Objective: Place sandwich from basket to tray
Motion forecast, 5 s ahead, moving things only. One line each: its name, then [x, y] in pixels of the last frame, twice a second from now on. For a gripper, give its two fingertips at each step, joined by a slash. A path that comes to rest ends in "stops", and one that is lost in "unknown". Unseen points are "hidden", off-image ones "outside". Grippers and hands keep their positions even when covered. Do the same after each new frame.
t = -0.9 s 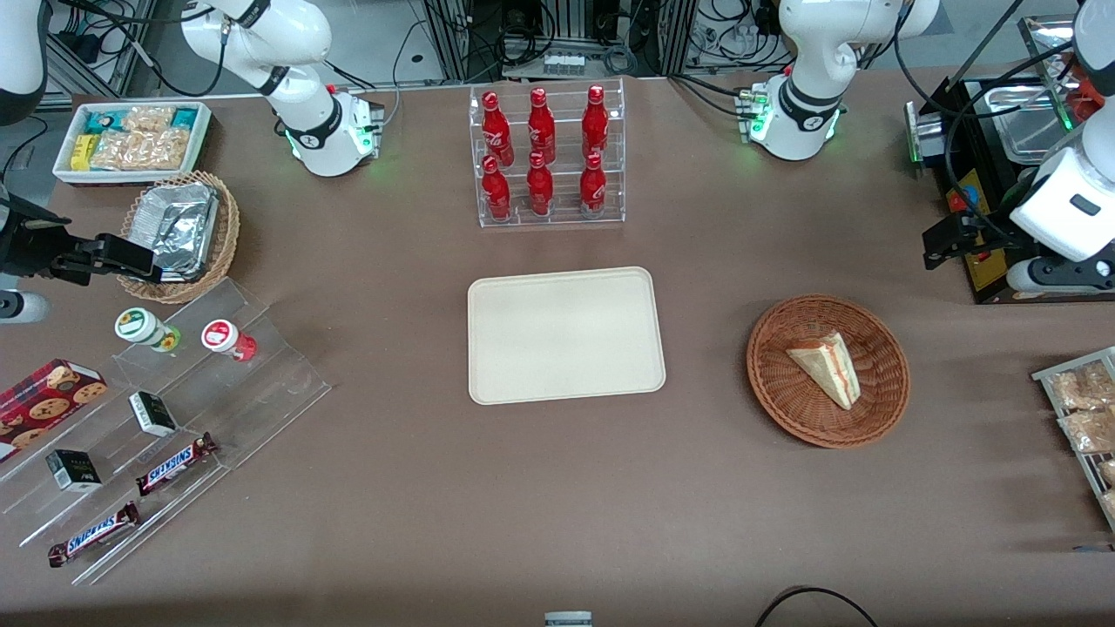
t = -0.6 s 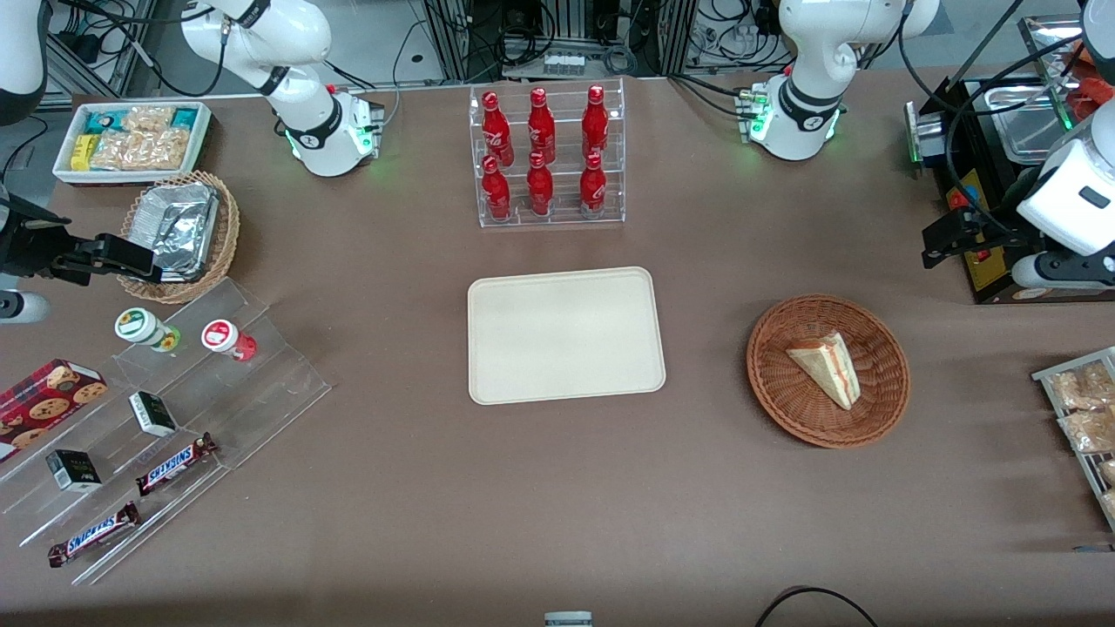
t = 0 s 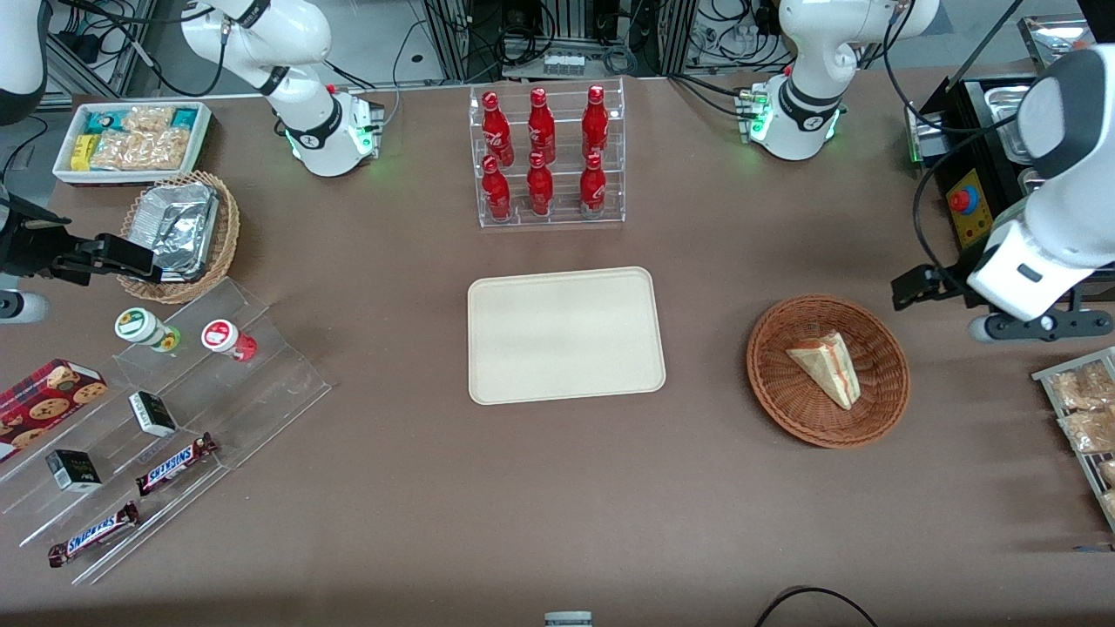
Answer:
triangular sandwich: [828, 367] [828, 367] [828, 367] [828, 367] [828, 367] [828, 372] [828, 369] [757, 367] [685, 357] [621, 343] [558, 328]
gripper: [898, 305]/[963, 301] [848, 334]/[897, 313] [824, 337]/[867, 315] [814, 351]/[854, 330] [811, 360]/[848, 339] [820, 361]/[834, 351] [829, 353]/[838, 348] [767, 342]/[776, 339] [629, 334]/[638, 333] [569, 323]/[576, 322] [551, 312]/[559, 312]

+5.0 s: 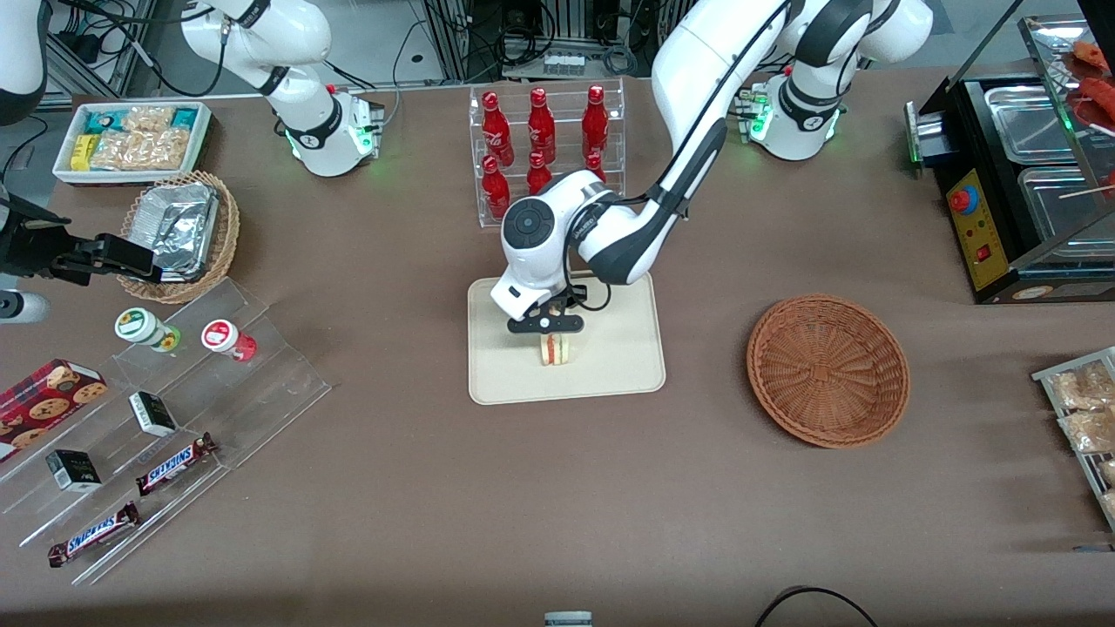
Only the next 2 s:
gripper: [551, 311]/[558, 311] [542, 311]/[572, 309] [567, 322]/[620, 311] [705, 333]/[765, 317] [829, 291]/[895, 282]

